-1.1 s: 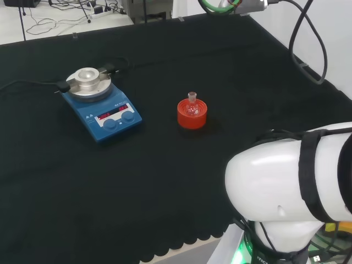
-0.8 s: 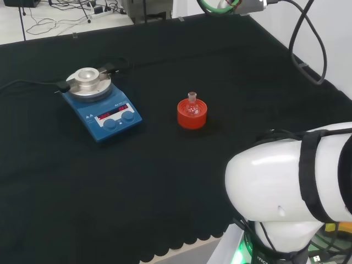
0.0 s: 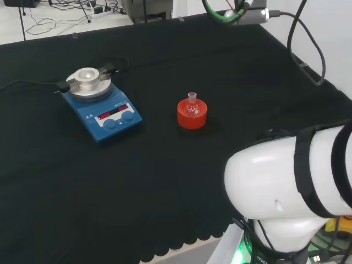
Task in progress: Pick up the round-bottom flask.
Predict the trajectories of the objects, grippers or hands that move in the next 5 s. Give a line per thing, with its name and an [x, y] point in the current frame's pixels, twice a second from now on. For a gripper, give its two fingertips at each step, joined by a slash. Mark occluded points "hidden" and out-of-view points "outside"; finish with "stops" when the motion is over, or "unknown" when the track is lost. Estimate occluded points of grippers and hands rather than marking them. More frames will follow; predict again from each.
robot gripper: outside [200, 5]/[203, 18] [203, 39]/[209, 50] [199, 68]/[206, 78] [193, 82]/[200, 92] [189, 95]/[196, 103] [188, 98]/[195, 107] [187, 101]/[194, 110] [186, 101]/[194, 110] stops

